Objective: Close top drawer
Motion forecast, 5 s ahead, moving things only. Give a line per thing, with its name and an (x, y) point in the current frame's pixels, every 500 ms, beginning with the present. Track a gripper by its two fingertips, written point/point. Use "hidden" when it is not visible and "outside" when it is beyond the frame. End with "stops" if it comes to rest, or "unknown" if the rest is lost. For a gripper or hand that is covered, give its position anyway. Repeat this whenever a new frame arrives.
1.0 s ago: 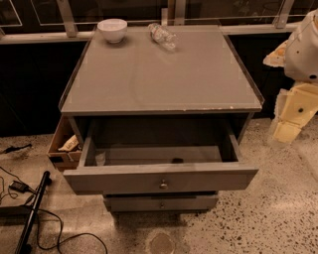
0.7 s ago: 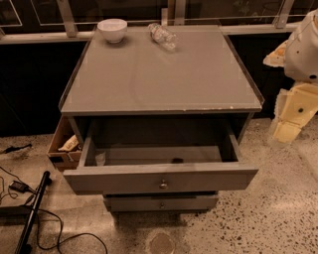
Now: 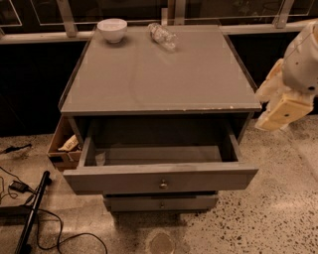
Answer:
robot gripper with yellow fingers: (256, 96)/(257, 127) (248, 128)/(250, 147) (240, 160)/(243, 168) (232, 187)/(235, 193) (230, 186)/(233, 193) (225, 187)/(227, 194) (215, 191)/(217, 197) (214, 191)/(216, 197) (214, 191)/(215, 196) (211, 186)/(212, 192) (210, 182)/(211, 187)

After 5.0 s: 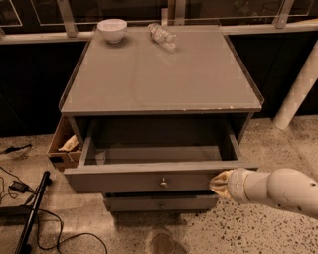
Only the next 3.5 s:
grey top drawer: (161, 154) (161, 149) (161, 144) (161, 136) (160, 132) stops
robot gripper with yellow fingers: (210, 182)/(211, 187) (211, 175)/(212, 180) (211, 167)/(211, 173) (207, 158)/(207, 163) (204, 153)/(203, 158) (204, 154)/(203, 159) (203, 158)/(203, 164) (206, 178)/(207, 184)

